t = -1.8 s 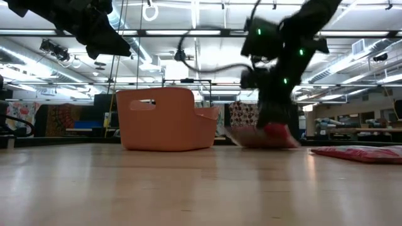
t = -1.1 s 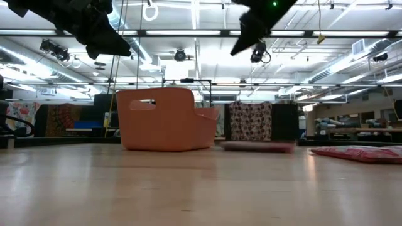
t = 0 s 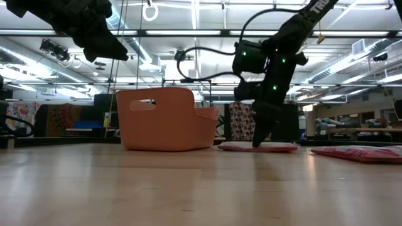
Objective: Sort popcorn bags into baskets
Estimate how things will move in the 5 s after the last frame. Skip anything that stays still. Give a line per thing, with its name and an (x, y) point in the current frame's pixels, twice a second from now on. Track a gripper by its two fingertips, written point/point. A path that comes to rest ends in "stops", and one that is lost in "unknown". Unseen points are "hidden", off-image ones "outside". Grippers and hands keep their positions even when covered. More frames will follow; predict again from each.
red and white popcorn bag: (258, 146) (255, 145) (261, 145) (261, 146) (261, 146) (257, 146) (244, 118) (229, 84) (204, 49) (169, 51) (161, 89)
robot's left gripper: (129, 59)/(129, 55) (129, 59)/(129, 54) (129, 59)/(129, 54) (129, 59)/(129, 54) (127, 61)/(127, 56) (127, 61)/(127, 56) (127, 61)/(127, 56) (127, 61)/(127, 55) (132, 53)/(132, 47) (137, 43)/(137, 37) (140, 31)/(138, 23)
robot's right gripper: (254, 146)/(255, 143) (257, 150)/(257, 149) (258, 144)/(258, 144) (256, 112)/(256, 112) (313, 143)/(304, 138) (296, 152)/(288, 145) (289, 149)/(288, 149) (250, 72)/(249, 72) (212, 23)/(212, 23) (178, 28)/(178, 28) (174, 72)/(174, 72)

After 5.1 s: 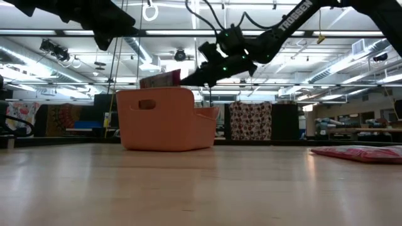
red and white popcorn bag: (362, 154) (362, 154) (362, 154) (362, 154) (362, 154) (337, 154) (312, 154) (288, 154) (285, 152) (283, 150) (248, 108)
robot's left gripper: (139, 32)/(138, 24) (137, 36)/(136, 29) (136, 39)/(135, 32) (136, 39)/(134, 33) (134, 40)/(132, 34) (134, 40)/(132, 33) (135, 38)/(133, 31) (136, 38)/(133, 31) (134, 40)/(132, 33) stops
robot's right gripper: (179, 80)/(179, 80) (203, 98)/(205, 96) (242, 94)/(241, 97) (312, 124)/(312, 123) (355, 133)/(359, 128) (363, 151)/(362, 145) (263, 134)/(261, 130) (290, 141)/(276, 139) (295, 152)/(284, 150) (288, 150)/(287, 150) (259, 98)/(259, 98)

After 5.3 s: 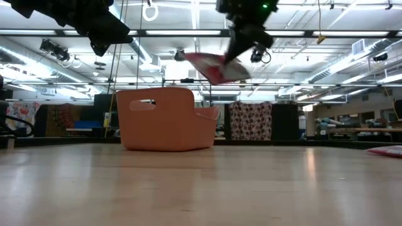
red and white popcorn bag: (217, 68) (172, 70) (168, 86) (164, 101) (161, 113) stops
red and white popcorn bag: (394, 151) (394, 151) (394, 151) (394, 151) (386, 151) (344, 151) (301, 151) (290, 151) (286, 151) (279, 151) (272, 152)
robot's left gripper: (134, 41)/(132, 33) (133, 43)/(131, 36) (130, 47)/(129, 40) stops
robot's right gripper: (227, 63)/(227, 63) (182, 66)/(182, 66) (176, 93)/(176, 91) (202, 83)/(200, 82) (343, 97)/(335, 99) outside (313, 139)/(306, 137) (267, 103)/(264, 104) (281, 134)/(262, 127) (283, 150)/(265, 145) (279, 151)/(278, 151)

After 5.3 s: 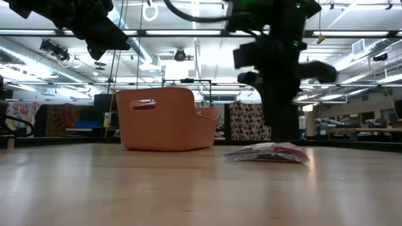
red and white popcorn bag: (268, 153) (268, 153) (266, 152) (259, 149) (237, 117) (189, 79) (177, 83) (177, 97) (183, 108) (186, 114) (186, 114)
robot's left gripper: (131, 48)/(130, 41) (131, 48)/(130, 41) (132, 47)/(131, 39) (130, 49)/(129, 42) (129, 50)/(128, 42) (129, 51)/(127, 43) (130, 41)/(128, 32) (117, 27)/(112, 17) (105, 41)/(100, 32) (103, 43)/(97, 35) (102, 42)/(96, 35)
robot's right gripper: (268, 127)/(268, 127) (275, 133)/(262, 130) (275, 151)/(259, 148) (264, 149)/(263, 148) (237, 110)/(237, 110) (191, 63)/(191, 63) (179, 80)/(179, 80) (176, 85)/(176, 83) (198, 75)/(198, 73) (231, 75)/(232, 76) (264, 72)/(264, 74)

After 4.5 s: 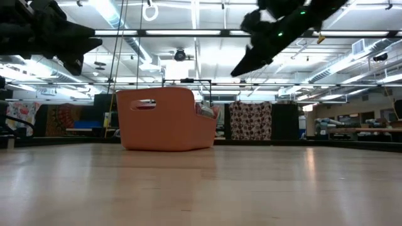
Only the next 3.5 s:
robot's left gripper: (103, 43)/(97, 35) (102, 42)/(96, 35) (103, 44)/(98, 37) (103, 50)/(98, 43) (103, 55)/(98, 48) stops
robot's right gripper: (231, 75)/(232, 76) (264, 72)/(264, 74) (293, 71)/(294, 73) (302, 78)/(302, 79) (303, 87)/(303, 87) stops

